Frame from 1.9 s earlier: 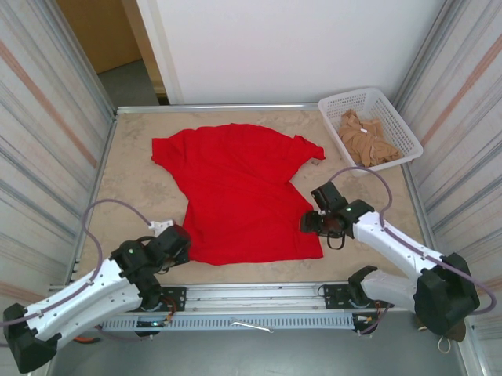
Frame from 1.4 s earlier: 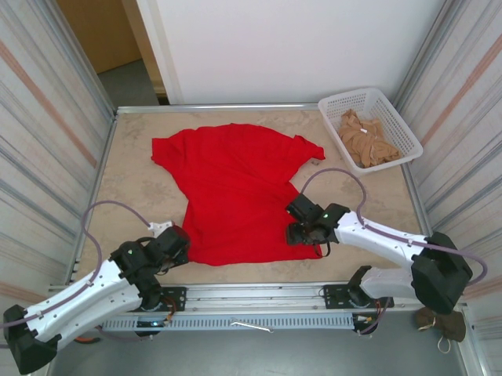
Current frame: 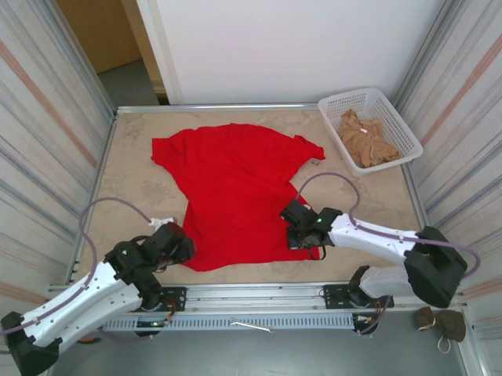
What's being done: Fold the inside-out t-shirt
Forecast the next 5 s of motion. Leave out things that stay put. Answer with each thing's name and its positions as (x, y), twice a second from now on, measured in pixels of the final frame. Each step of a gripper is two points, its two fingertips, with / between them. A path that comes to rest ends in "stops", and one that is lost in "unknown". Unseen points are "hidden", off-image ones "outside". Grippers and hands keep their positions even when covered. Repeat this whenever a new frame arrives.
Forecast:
red t-shirt: (238, 193) (239, 191) (239, 190) (240, 188) (241, 184) (241, 182) (242, 182) (249, 184) (261, 183) (265, 191) (265, 196)
robot's left gripper: (175, 250)/(190, 247) (233, 241)/(247, 254) (250, 232)/(263, 248) (252, 208)/(252, 208) (251, 195)/(251, 195) (247, 183)/(247, 184) (244, 184)/(244, 184) (264, 183)/(264, 183) (309, 197)/(310, 198) (366, 198)/(366, 198) (354, 198)/(354, 198)
robot's right gripper: (296, 240)/(296, 240) (299, 221)/(299, 221) (297, 217)/(297, 217) (297, 213)/(299, 214) (278, 225)/(281, 225) (230, 259)/(230, 259) (241, 229)/(241, 229) (225, 216)/(225, 216) (233, 183)/(238, 185) (219, 187)/(236, 193) (221, 192)/(246, 200)

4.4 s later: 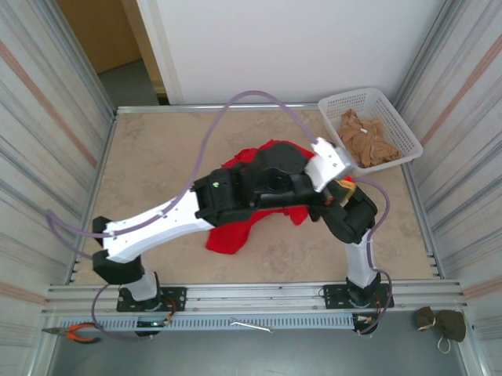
red t-shirt: (265, 190) (265, 195) (265, 198) (255, 186) (247, 184) (250, 194) (258, 171) (267, 149) (275, 163) (251, 151) (220, 132)
robot's left gripper: (353, 188)/(353, 188) (356, 198)/(356, 198) (343, 192)/(343, 192) (237, 137)/(237, 137) (177, 178)/(177, 178) (186, 165)/(198, 157) (253, 184)/(270, 186) (212, 185)/(230, 184) (251, 173)/(269, 174) (248, 168)/(249, 168) (208, 81)/(208, 81)
robot's right gripper: (221, 185)/(237, 190) (219, 191)/(244, 199) (243, 199)/(243, 199) (238, 194)/(238, 194) (242, 166)/(242, 166) (253, 147)/(253, 147) (252, 113)/(252, 113) (280, 98)/(280, 98) (272, 116)/(272, 116) (275, 115)/(275, 115) (282, 144)/(282, 145)

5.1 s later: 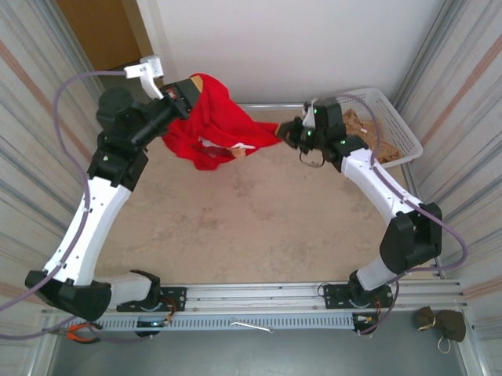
red t-shirt: (213, 128) (233, 154) (252, 180) (254, 187) (252, 189) (251, 190) (254, 190) (252, 190) (248, 190) (247, 193) (246, 196)
robot's left gripper: (199, 80)/(199, 80) (191, 119)/(191, 119) (219, 150)/(219, 150) (235, 166)/(235, 166) (221, 151)/(221, 151) (221, 186)/(233, 186) (221, 201)/(240, 206) (230, 184)/(231, 184) (231, 161)/(232, 161) (232, 173)/(232, 173) (231, 175)/(231, 175)
robot's right gripper: (277, 132)/(277, 132) (290, 122)/(290, 122) (296, 197)/(312, 203) (247, 198)/(269, 191) (258, 183)/(259, 183) (265, 180)/(266, 180) (267, 181)/(267, 181) (273, 175)/(274, 175) (268, 167)/(281, 169) (247, 187)/(258, 185) (237, 188)/(251, 185)

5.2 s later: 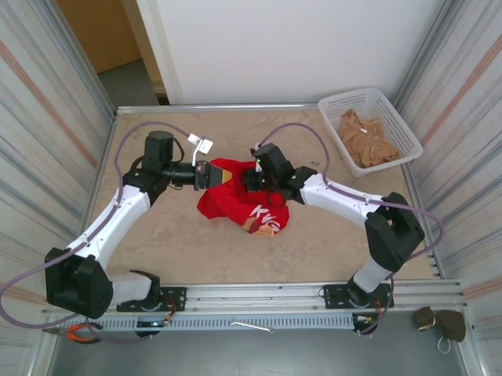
robot's left gripper: (231, 176)/(231, 176) (214, 169)/(218, 167) (216, 173)/(228, 170) (230, 192)/(246, 193) (241, 181)/(251, 186) (247, 167)/(248, 167) (238, 145)/(238, 145) stops
robot's right gripper: (246, 178)/(246, 178) (254, 169)/(254, 169) (256, 169)/(256, 169) (256, 169)/(257, 169) (257, 169)/(257, 169) (263, 165)/(263, 165) (263, 165)/(276, 168) (240, 170)/(249, 170) (260, 184)/(272, 185) (239, 184)/(250, 181) (239, 176)/(241, 176)

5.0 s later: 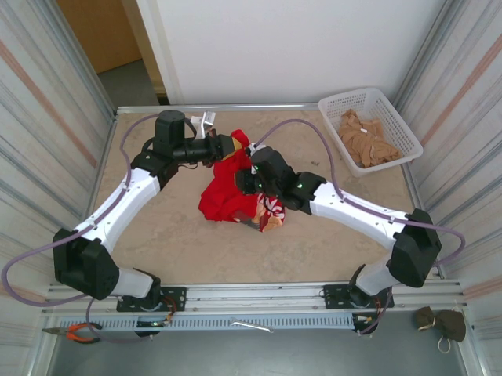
red t-shirt: (240, 190) (247, 190) (253, 191) (252, 192) (250, 191) (248, 190) (248, 190) (251, 189) (256, 186) (262, 179) (244, 149)
robot's left gripper: (241, 147)/(241, 147) (217, 135)/(224, 128) (244, 173)/(258, 177) (253, 165)/(254, 165) (245, 165)/(245, 165) (245, 167)/(245, 167) (244, 169)/(245, 169) (241, 164)/(243, 170) (238, 186)/(251, 196) (225, 192)/(235, 197) (188, 123)/(188, 123)
robot's right gripper: (238, 176)/(242, 176) (258, 143)/(258, 143) (265, 141)/(265, 141) (271, 141)/(271, 141) (274, 147)/(277, 149) (261, 150)/(273, 153) (247, 156)/(248, 157) (268, 136)/(268, 136) (272, 132)/(272, 132) (285, 127)/(285, 127) (334, 89)/(334, 89)

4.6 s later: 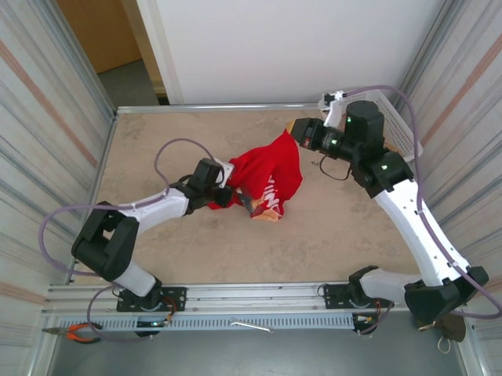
red t-shirt: (264, 177) (239, 143) (259, 171) (259, 179) (259, 186) (257, 186) (255, 193) (254, 200) stops
robot's left gripper: (228, 191)/(230, 191) (187, 124)/(187, 124) (197, 138)/(197, 138) (196, 139)/(208, 137) (203, 209)/(220, 209) (204, 224)/(220, 224) (194, 199)/(194, 199) (167, 183)/(177, 178) (212, 181)/(231, 187) (251, 209)/(265, 224) (251, 199)/(251, 199)
robot's right gripper: (291, 125)/(291, 125) (336, 92)/(336, 92) (328, 111)/(328, 111) (303, 124)/(318, 132) (251, 214)/(269, 212) (250, 228)/(258, 228) (280, 186)/(281, 186) (282, 176)/(283, 177) (280, 190)/(297, 190) (298, 205)/(315, 209) (285, 203)/(299, 207)

